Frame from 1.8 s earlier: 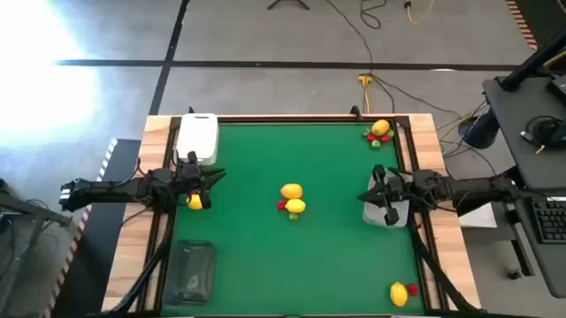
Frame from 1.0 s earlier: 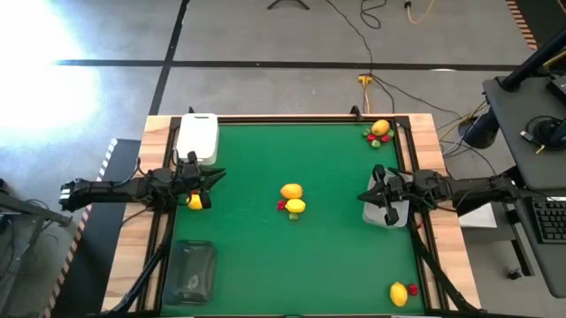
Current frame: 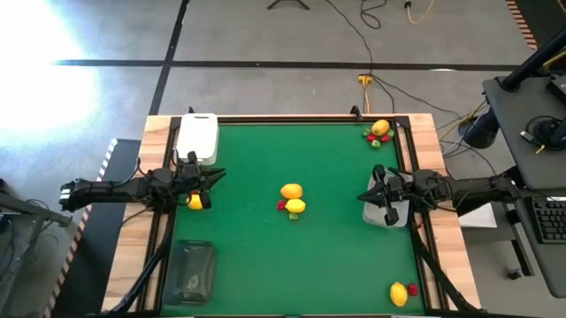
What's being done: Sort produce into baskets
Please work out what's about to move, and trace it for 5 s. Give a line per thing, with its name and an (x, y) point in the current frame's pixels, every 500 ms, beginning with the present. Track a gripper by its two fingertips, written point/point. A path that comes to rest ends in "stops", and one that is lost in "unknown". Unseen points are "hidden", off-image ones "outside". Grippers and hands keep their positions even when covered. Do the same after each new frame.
orange-yellow lemon: (291, 191) (291, 191) (291, 191) (291, 191) (291, 191) (291, 191) (291, 191) (291, 190) (292, 186) (292, 180) (291, 174)
robot's left gripper: (225, 171)/(226, 173) (225, 171)/(226, 173) (225, 171)/(226, 173) (222, 165)/(222, 167) (231, 184)/(231, 186) (271, 194)/(272, 203) (285, 178)/(290, 191) (288, 180)/(292, 194) (292, 179)/(296, 192) (290, 178)/(295, 192) (288, 172)/(294, 182)
robot's right gripper: (357, 200)/(357, 200) (357, 200)/(357, 200) (355, 185)/(355, 185) stops

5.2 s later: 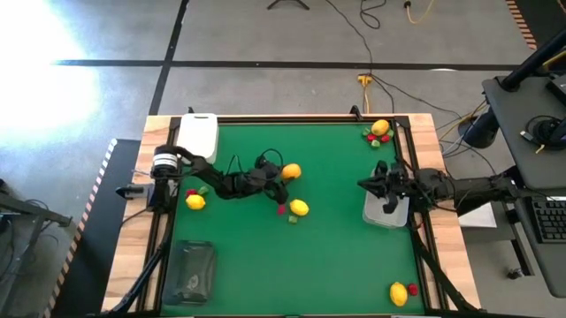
orange-yellow lemon: (291, 171) (275, 152) hidden (203, 132) stops
red strawberry: (281, 209) (281, 209) (281, 209) (281, 209) (281, 209) (281, 209) (281, 209) (281, 209) (281, 209) (271, 201) hidden
small green vegetable: (293, 219) (293, 219) (293, 219) (293, 219) (293, 219) hidden hidden hidden (293, 219) (273, 215) (264, 214)
robot's left gripper: (288, 167)/(293, 176) (229, 130)/(238, 135) (200, 127)/(210, 129) (199, 127)/(209, 128) (191, 123)/(206, 125) (217, 121)/(234, 128) (271, 189)/(282, 204) (292, 195)/(299, 212) (302, 201)/(303, 218) (299, 200)/(299, 216) (300, 201)/(302, 212)
robot's right gripper: (356, 187)/(356, 187) (351, 189)/(351, 189) (335, 188)/(335, 187) (318, 199)/(318, 191) (316, 211)/(316, 202) (319, 214)/(318, 204) (326, 233)/(324, 225) (335, 245)/(331, 234) (340, 244)/(335, 232) stops

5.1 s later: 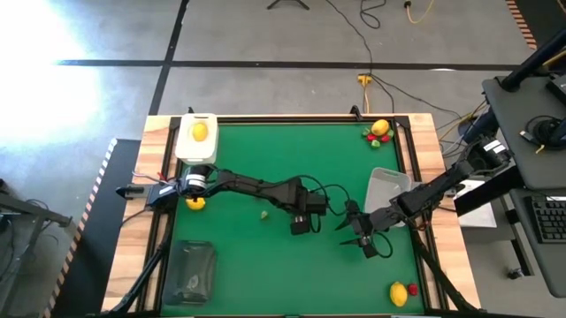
robot's left gripper: (299, 201)/(301, 212) (259, 155)/(266, 165) (201, 131)/(212, 133) (201, 130)/(212, 131) (202, 131)/(213, 132) (195, 125)/(210, 127) (214, 148)/(227, 157) (213, 186)/(219, 199) (189, 199)/(193, 211) (191, 196)/(192, 209) (197, 198)/(196, 210)
robot's right gripper: (340, 244)/(335, 232) (340, 243)/(336, 232) (339, 237)/(336, 226) (329, 224)/(327, 214) stops

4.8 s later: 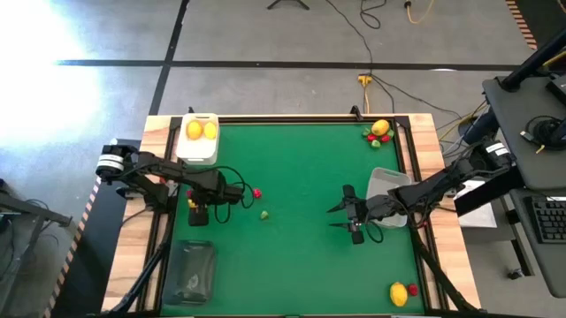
yellow lemon: (195, 202) (197, 205) (197, 210) (209, 180) (203, 170) (197, 159) (191, 148) stops
robot's left gripper: (197, 197)/(196, 210) (199, 200)/(199, 214) (202, 205)/(203, 216) (213, 171)/(217, 181) (192, 134)/(201, 138) (188, 135)/(199, 138) (186, 130)/(200, 133) (207, 116)/(219, 120) (240, 171)/(251, 181) (279, 200)/(289, 211) (310, 192)/(316, 204)
robot's right gripper: (329, 224)/(327, 213) (329, 224)/(327, 213) (329, 224)/(327, 213) (329, 224)/(327, 213) (331, 224)/(329, 214) (333, 224)/(331, 214) (333, 226)/(331, 215) (332, 226)/(330, 215) (334, 243)/(331, 232) (379, 276)/(377, 262) (400, 290)/(404, 278)

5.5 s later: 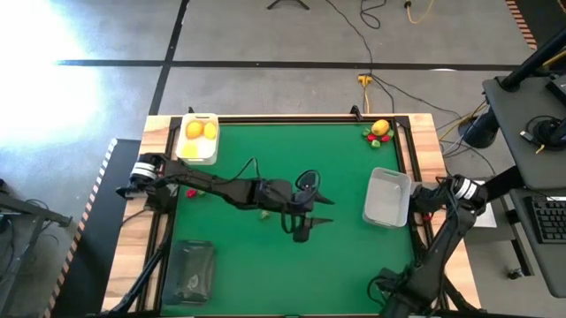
yellow lemon: hidden hidden hidden hidden hidden hidden (275, 215) (274, 216) (272, 217) (264, 205) (243, 178)
robot's left gripper: (334, 206)/(333, 221) (322, 235)/(320, 251) (313, 260)/(310, 276) (292, 265)/(289, 281) (271, 267)/(267, 284) (270, 249)/(270, 265) (268, 236)/(269, 252) (272, 217)/(276, 233) (272, 207)/(273, 226) (273, 210)/(276, 226) (264, 206)/(266, 218)
robot's right gripper: (408, 307)/(413, 299) (399, 312)/(416, 296) (392, 306)/(410, 295) (374, 305)/(385, 298) (293, 232)/(300, 223) (275, 214)/(282, 203) (290, 218)/(298, 200) (313, 236)/(319, 218) (307, 240)/(311, 224) (302, 235)/(305, 220) (304, 233)/(306, 221)

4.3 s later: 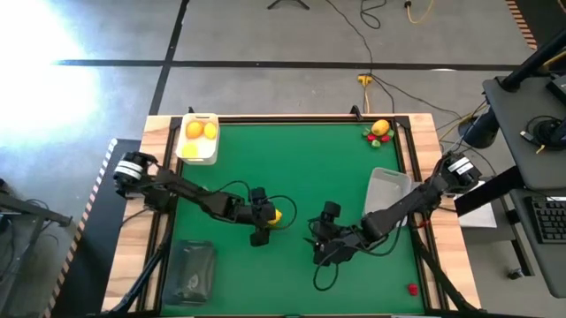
yellow lemon: (272, 216) (251, 189) (230, 163) (210, 129) (204, 139) (201, 142) stops
robot's left gripper: (274, 208)/(275, 226) (271, 215)/(273, 226) (228, 158)/(236, 167) (192, 137)/(203, 140) (195, 144)/(206, 146) (192, 141)/(207, 144) (198, 130)/(212, 134) (245, 181)/(251, 195) (255, 226)/(254, 242) (261, 245)/(258, 259) (251, 238)/(249, 248)
robot's right gripper: (304, 237)/(307, 222) (303, 233)/(306, 220) (301, 231)/(303, 221) (293, 233)/(294, 224) (298, 246)/(297, 240) (299, 245)/(299, 240) (297, 245)/(296, 240) (304, 213)/(305, 211) (358, 138)/(359, 138) (369, 130)/(372, 129) (374, 124)/(387, 128)

